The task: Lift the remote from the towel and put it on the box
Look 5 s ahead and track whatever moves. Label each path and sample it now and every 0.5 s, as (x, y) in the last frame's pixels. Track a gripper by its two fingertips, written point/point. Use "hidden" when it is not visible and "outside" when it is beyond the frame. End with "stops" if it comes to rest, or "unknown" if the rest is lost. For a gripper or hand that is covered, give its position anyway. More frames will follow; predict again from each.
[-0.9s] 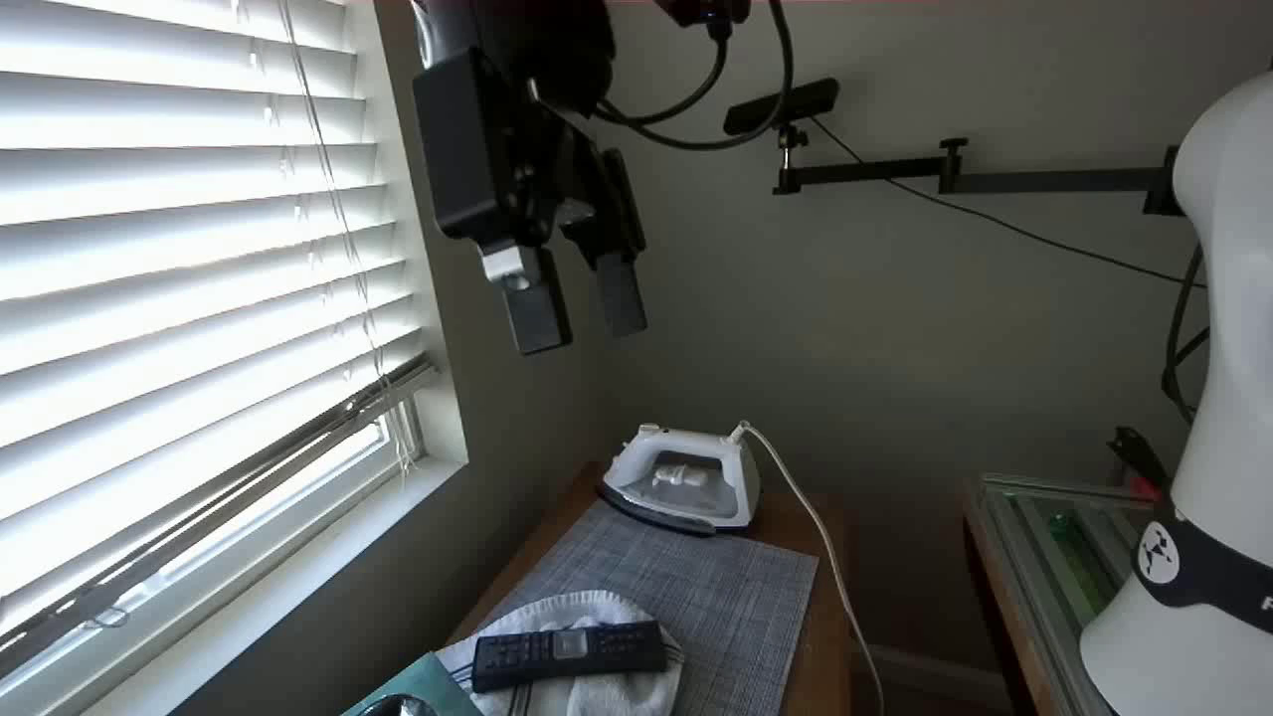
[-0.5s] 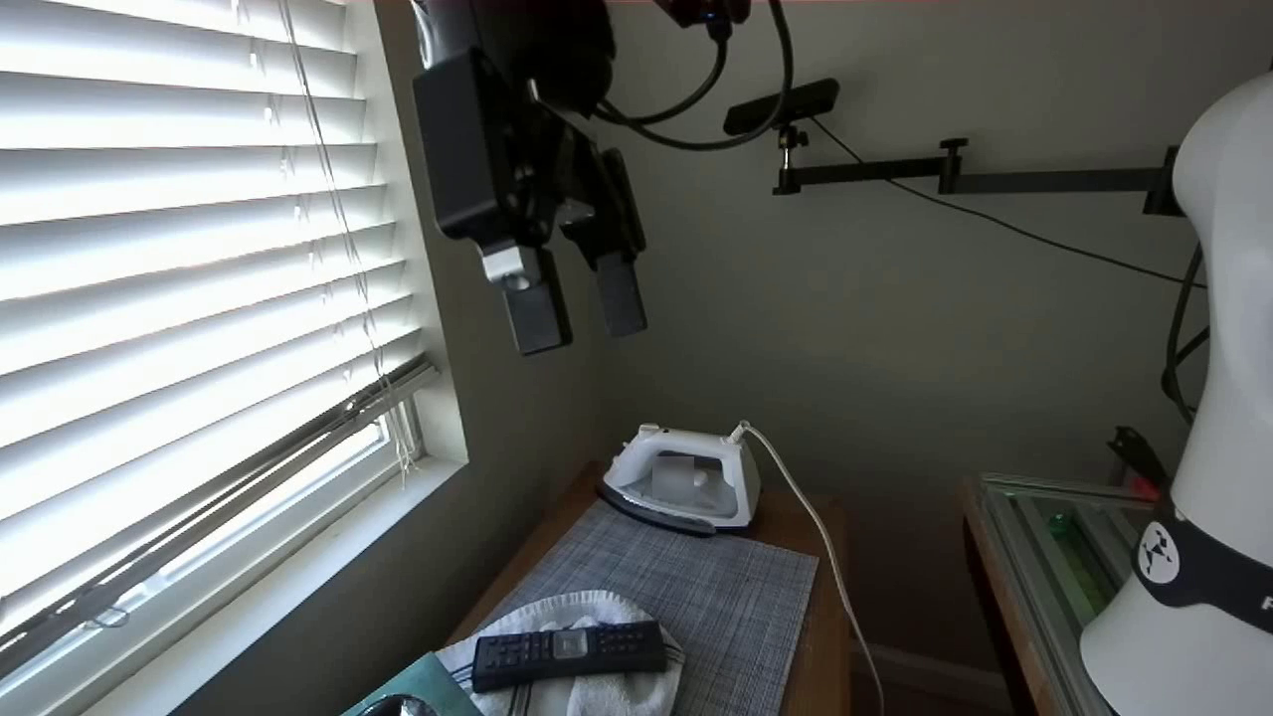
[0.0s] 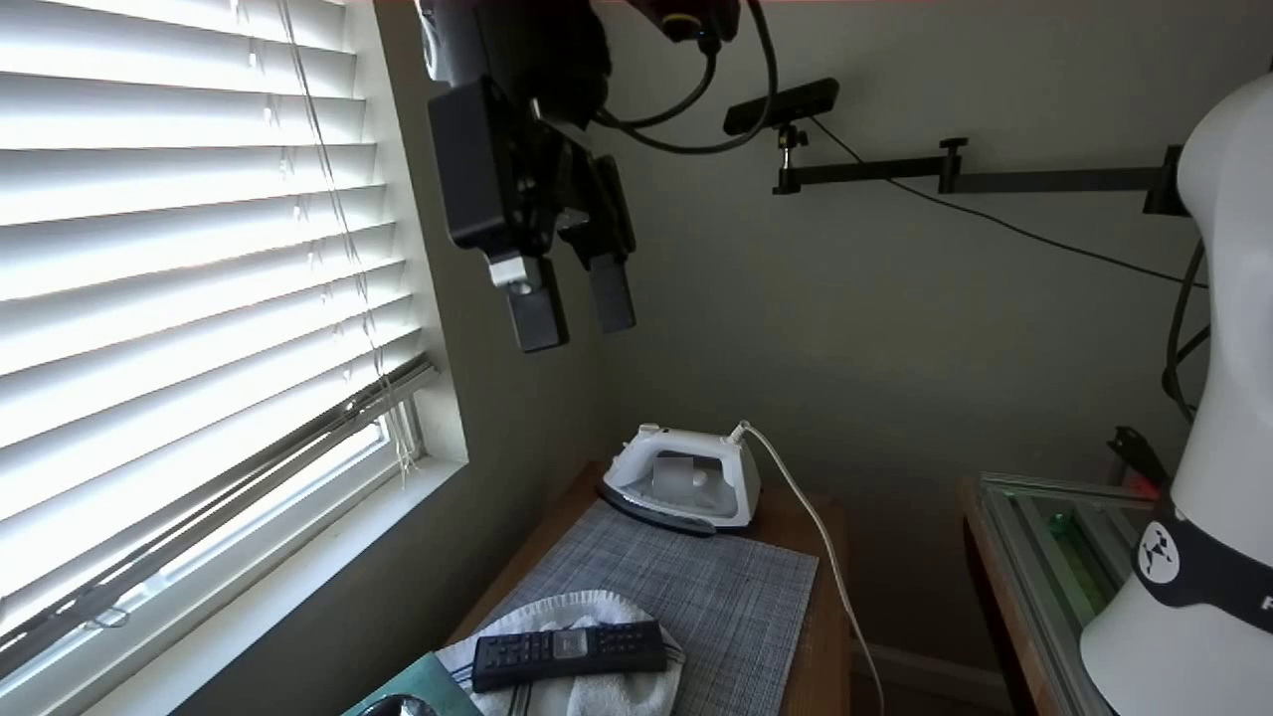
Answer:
gripper: (619, 328)/(553, 346) (630, 366)/(584, 407) (647, 400)/(600, 446) (610, 445)/(562, 492) (594, 525)/(554, 584) (582, 569)/(560, 634) (579, 576)/(567, 642) (560, 601)/(554, 668) (558, 631)/(553, 684) (554, 635)/(550, 692) (567, 631)/(563, 694)

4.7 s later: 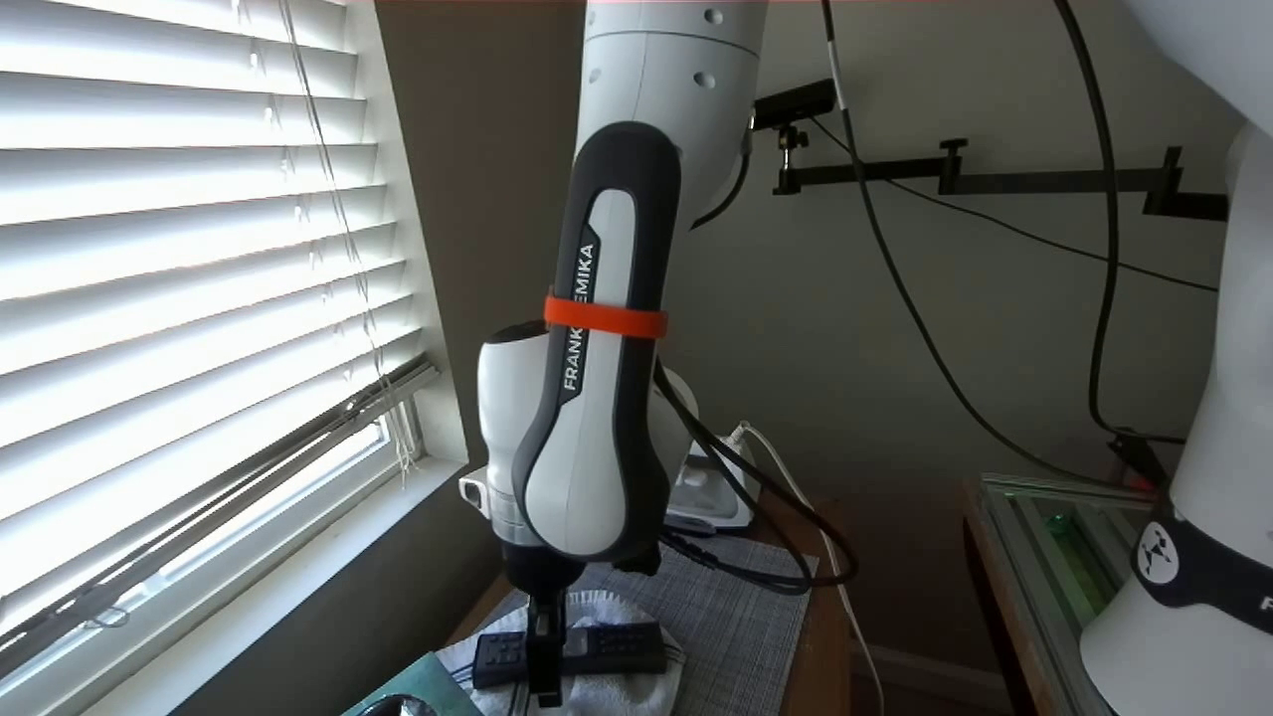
black remote control: (569, 652) (569, 651) (569, 649) (557, 607) (543, 559) (470, 596) (387, 646) (370, 687) (384, 692) (402, 695) (412, 701)
gripper: (556, 631)/(552, 699) (569, 629)/(566, 691) (567, 637)/(565, 676) (568, 613)/(566, 652) (551, 544)/(551, 581) (468, 538)/(480, 577) (381, 630)/(395, 675) (362, 688)/outside (371, 700)/outside (391, 711)/outside (390, 710)/outside

